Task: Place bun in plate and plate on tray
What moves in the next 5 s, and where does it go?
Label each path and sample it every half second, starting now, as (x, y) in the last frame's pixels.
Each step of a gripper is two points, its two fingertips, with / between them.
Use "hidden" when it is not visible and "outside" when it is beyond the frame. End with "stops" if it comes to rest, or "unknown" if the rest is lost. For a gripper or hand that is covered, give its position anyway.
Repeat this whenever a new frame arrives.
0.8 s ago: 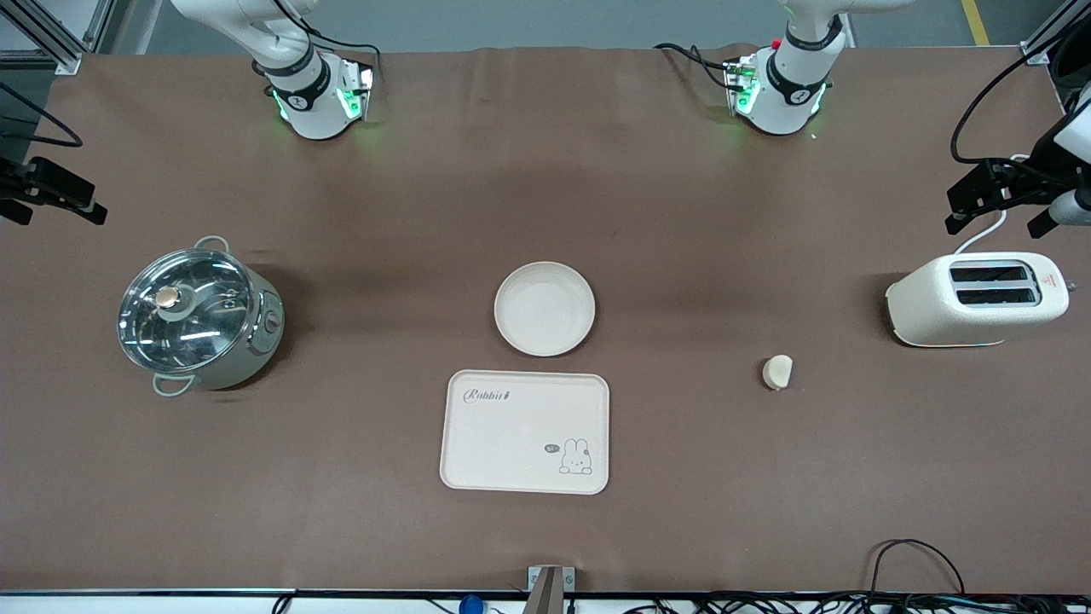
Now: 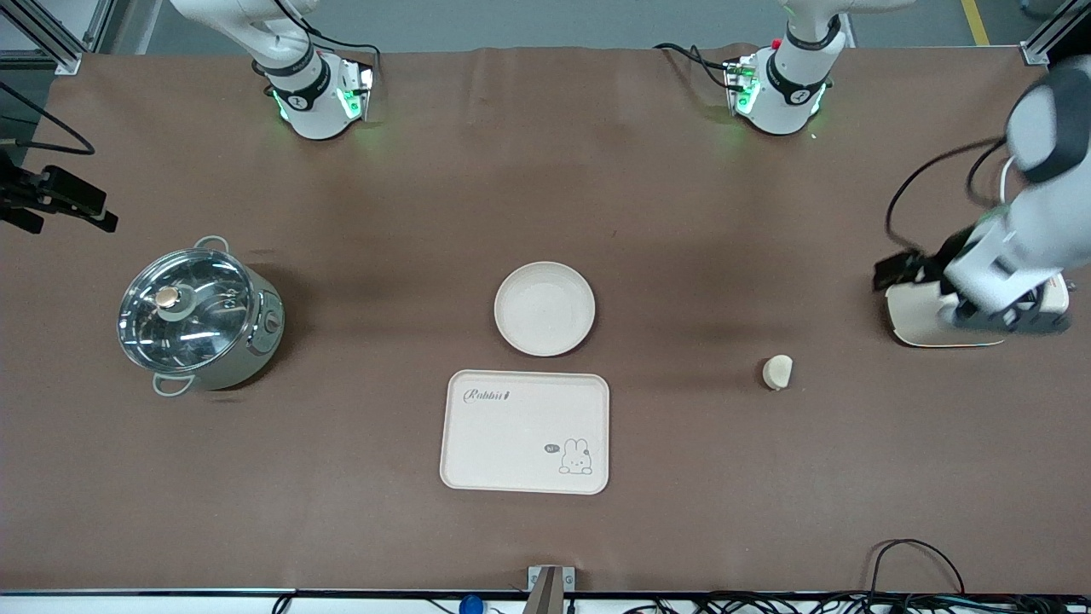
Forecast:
small white bun: (777, 372) hidden hidden hidden hidden hidden hidden hidden (573, 302) stops
robot's left gripper: (878, 286)/(939, 290) (783, 362)/(832, 369) (751, 369)/(791, 377) (766, 373)/(777, 375) (696, 363)/(702, 364) (596, 317)/(602, 316) (552, 306)/(570, 304) (540, 311)/(584, 306) (679, 353)/(735, 357) (794, 342)/(860, 344) (890, 276)/(966, 278)
robot's right gripper: (45, 228)/(113, 226) (84, 264)/(152, 260) (189, 330)/(248, 321) (238, 350)/(292, 339) (293, 346)/(344, 333) (306, 342)/(357, 328) (319, 339)/(370, 324) (370, 326)/(417, 307) (430, 333)/(468, 317) (481, 325)/(510, 312) (484, 324)/(509, 313)

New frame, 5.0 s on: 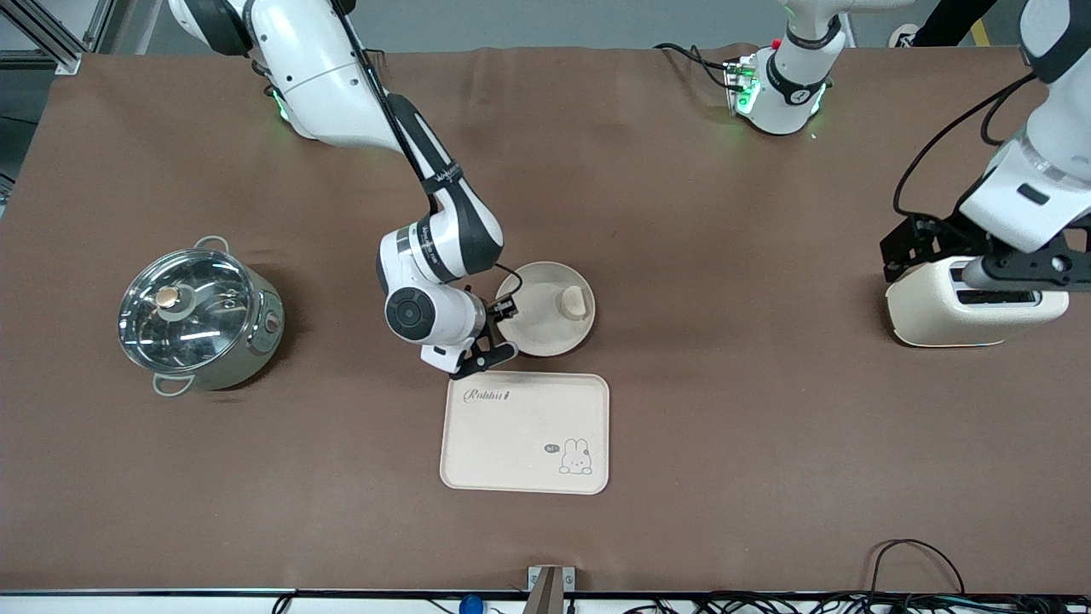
small white bun: (573, 302) (573, 302) (573, 302) (573, 301) (577, 338) (571, 377) (562, 418) (556, 426) stops
round cream plate: (544, 309) (544, 309) (544, 309) (544, 310) (545, 343) (539, 379) (529, 417) (523, 423) stops
robot's left gripper: (890, 277)/(966, 279) (893, 239)/(969, 240) (906, 243)/(983, 245) (910, 250)/(984, 254) (915, 251)/(990, 254) stops
robot's right gripper: (484, 324)/(509, 313) (490, 323)/(504, 317) (494, 322)/(501, 319) (499, 321)/(501, 321) (499, 344)/(501, 344) (480, 391)/(482, 391) (479, 414)/(481, 414) (474, 417)/(476, 417) (459, 421)/(490, 419) (357, 402)/(410, 396) (209, 329)/(276, 325)

